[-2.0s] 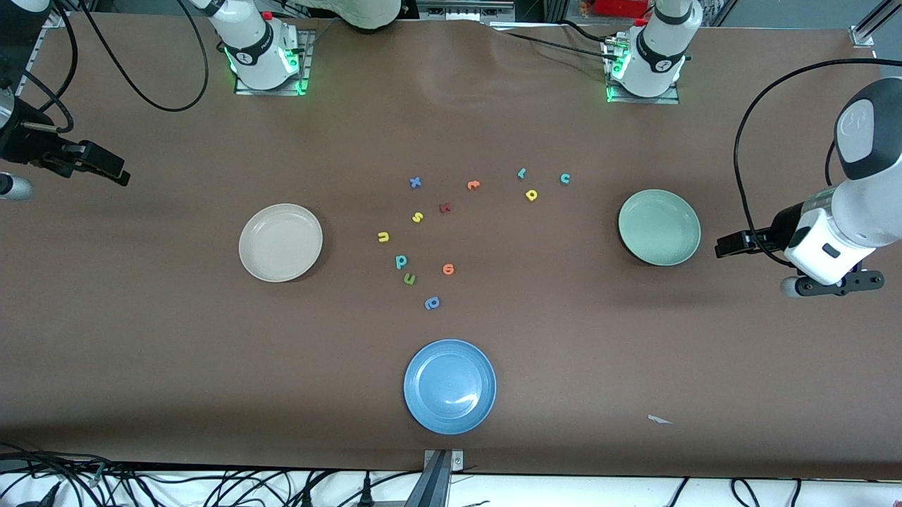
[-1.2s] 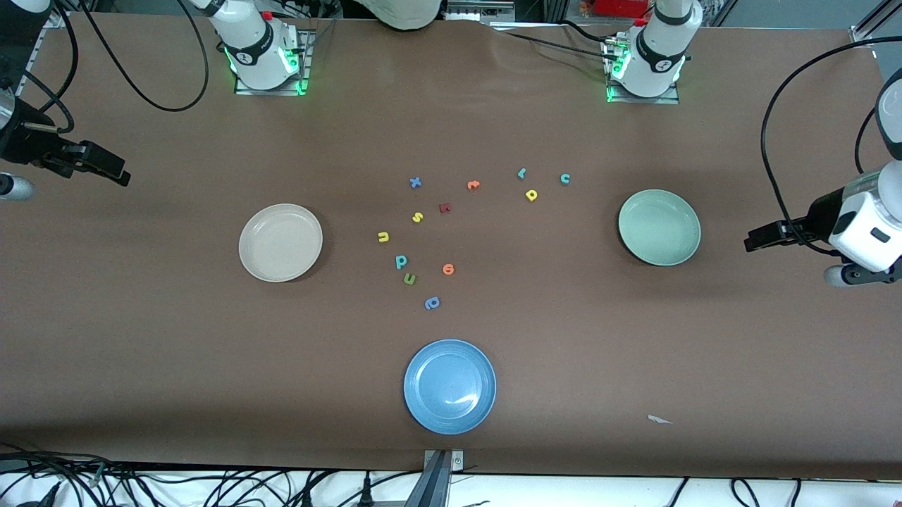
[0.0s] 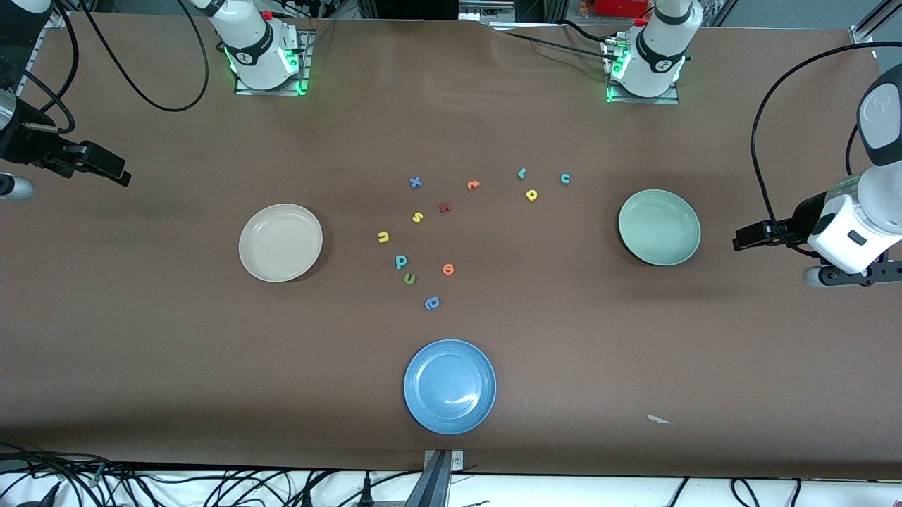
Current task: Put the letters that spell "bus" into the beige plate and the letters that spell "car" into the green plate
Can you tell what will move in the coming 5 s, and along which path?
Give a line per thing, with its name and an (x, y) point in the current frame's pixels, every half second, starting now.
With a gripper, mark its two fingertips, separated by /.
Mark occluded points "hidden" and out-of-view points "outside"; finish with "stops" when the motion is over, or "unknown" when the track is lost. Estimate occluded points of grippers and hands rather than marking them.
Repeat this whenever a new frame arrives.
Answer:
robot's left gripper: (737, 245)/(785, 241) (738, 245)/(787, 241) (737, 241)/(787, 244) (731, 235)/(780, 242) (725, 232)/(774, 239) (718, 231)/(767, 232) (733, 234)/(784, 233) (733, 234)/(783, 234) (733, 234)/(783, 233) (728, 235)/(777, 235) (709, 235)/(759, 235)
robot's right gripper: (75, 173)/(126, 181) (75, 173)/(126, 181) (75, 173)/(126, 181) (75, 173)/(126, 181) (75, 173)/(127, 181) (76, 173)/(128, 181) (79, 174)/(131, 181) (106, 174)/(159, 177) (219, 202)/(267, 201) (329, 233)/(368, 238) (368, 230)/(392, 233)

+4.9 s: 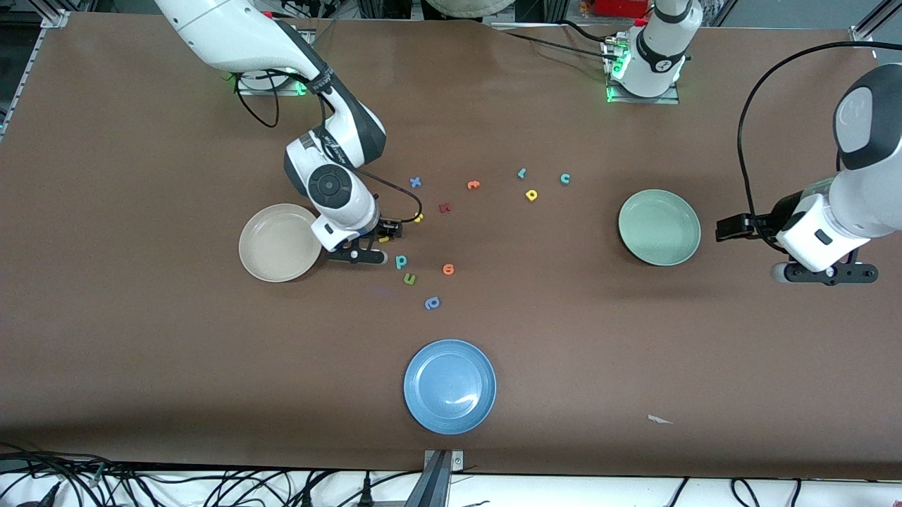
yellow letter u: (383, 237) (383, 237) (383, 237) (383, 237) (373, 242) hidden hidden hidden hidden (289, 244) (289, 244)
robot's left gripper: (718, 235)/(768, 236) (653, 225)/(698, 221) (600, 215)/(640, 208) (580, 195)/(617, 189) (564, 184)/(597, 179) (561, 178)/(585, 175) (556, 181)/(579, 177) (554, 178)/(574, 176) (554, 180)/(571, 177) stops
robot's right gripper: (362, 233)/(390, 236) (375, 227)/(397, 229) (367, 236)/(387, 237) (374, 237)/(386, 238) (367, 243)/(377, 244) (295, 251)/(307, 251) (274, 238)/(295, 237) (307, 231)/(344, 236) (379, 231)/(417, 236) (374, 255)/(407, 254) (386, 265)/(409, 263)

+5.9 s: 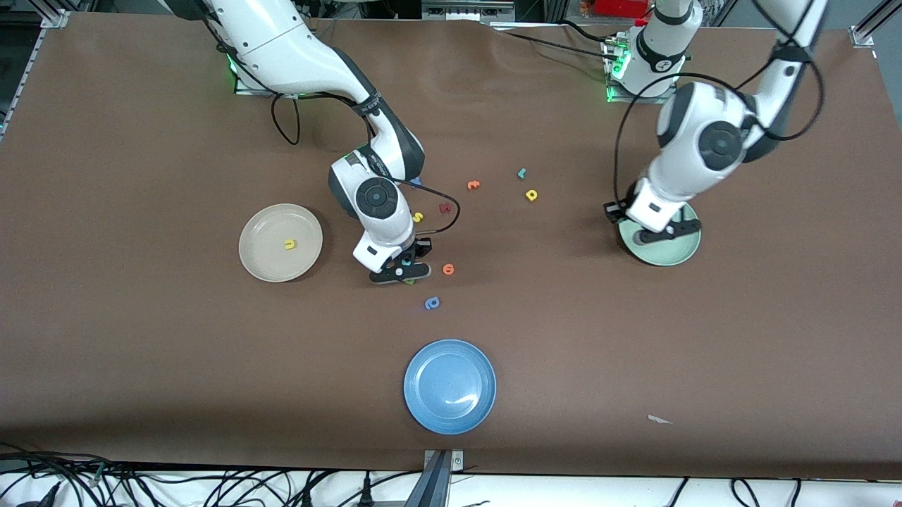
robot's left gripper: (612, 219)/(622, 217) (670, 229)/(679, 227) (659, 231)/(668, 230) (651, 234)/(681, 230) (603, 225)/(640, 215) (554, 211)/(587, 198) (537, 195)/(565, 183) (521, 186)/(548, 175) (519, 191)/(545, 179) (522, 198)/(546, 187) (518, 198)/(541, 189)
robot's right gripper: (400, 261)/(410, 260) (379, 261)/(390, 260) (311, 260)/(323, 258) (281, 250)/(297, 247) (296, 237)/(335, 233) (378, 214)/(411, 218) (406, 215)/(426, 219) (411, 215)/(427, 221) (415, 218)/(423, 220) (358, 232)/(367, 234) (292, 239)/(301, 239)

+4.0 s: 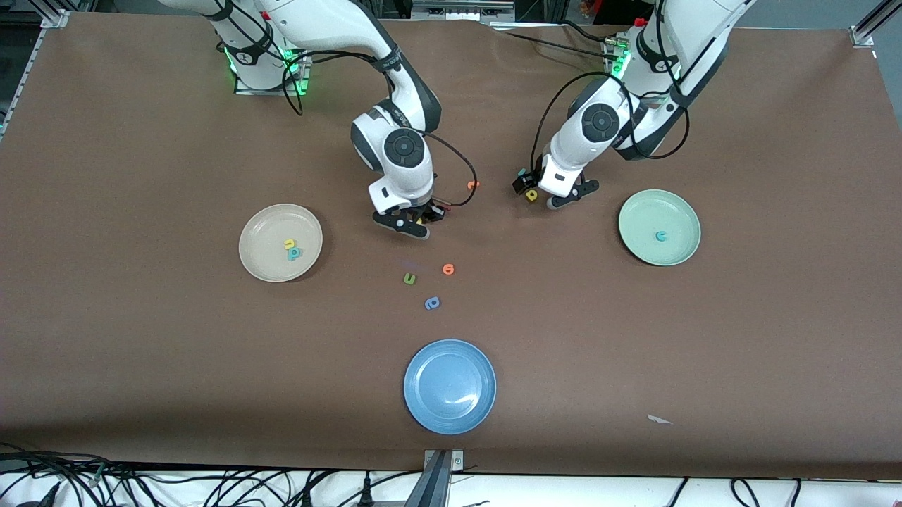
yellow letter s: (419, 218) hidden hidden hidden (303, 244) stops
robot's left gripper: (519, 191)/(545, 179) (521, 198)/(546, 187) (518, 198)/(541, 189) (519, 200)/(538, 192) (521, 199)/(540, 191) (524, 198)/(534, 193) (525, 198)/(534, 194) (564, 222)/(574, 217) (651, 232)/(662, 228) (667, 234)/(679, 232) (657, 236)/(680, 231)
robot's right gripper: (415, 218)/(423, 220) (358, 232)/(367, 234) (292, 239)/(301, 239) (276, 237)/(308, 235) (261, 238)/(306, 235) (192, 233)/(243, 235) (174, 234)/(228, 235) (107, 192)/(164, 190) (99, 158)/(154, 159) (79, 165)/(135, 167) (81, 175)/(137, 176)

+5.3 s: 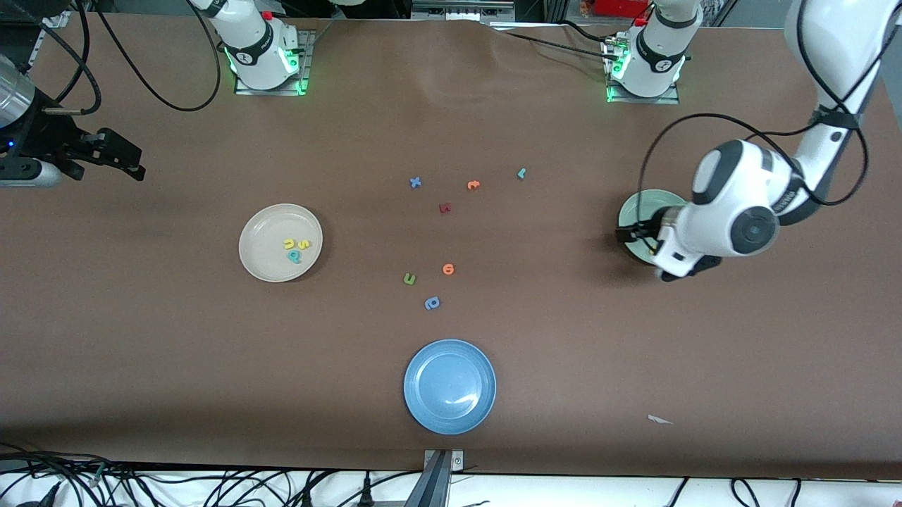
robot's left gripper: (619, 230)/(655, 218) (542, 206)/(573, 191) (510, 173)/(538, 159) (512, 170)/(539, 156) (514, 179)/(540, 166) (511, 181)/(535, 168) (512, 178)/(524, 171) (515, 176)/(519, 174) (524, 198)/(528, 195) (597, 240)/(602, 236) (656, 239)/(661, 236)

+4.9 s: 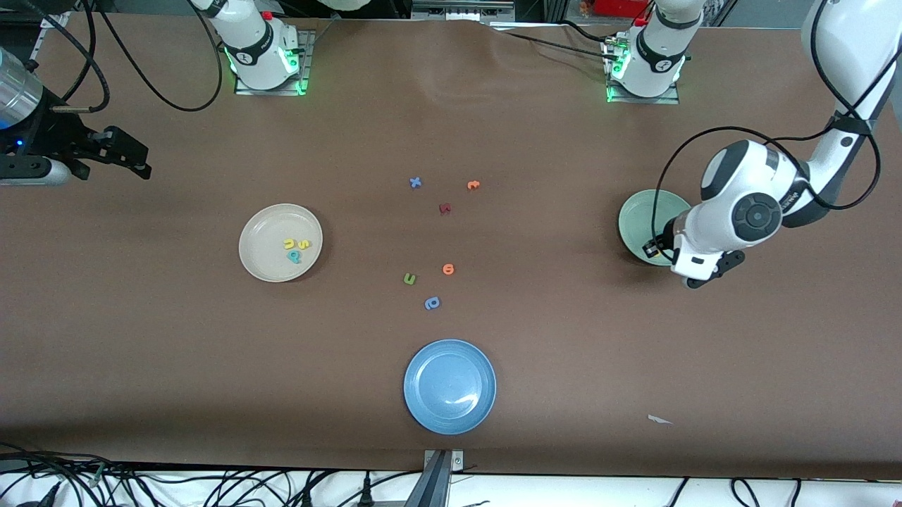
robot's left gripper: (652, 243)/(657, 240) (649, 236)/(659, 230) (667, 261)/(703, 243) (699, 267)/(743, 252) (702, 253)/(751, 246) (705, 262)/(757, 257) (714, 257)/(766, 251) (725, 257)/(775, 252) (735, 246)/(788, 248) stops

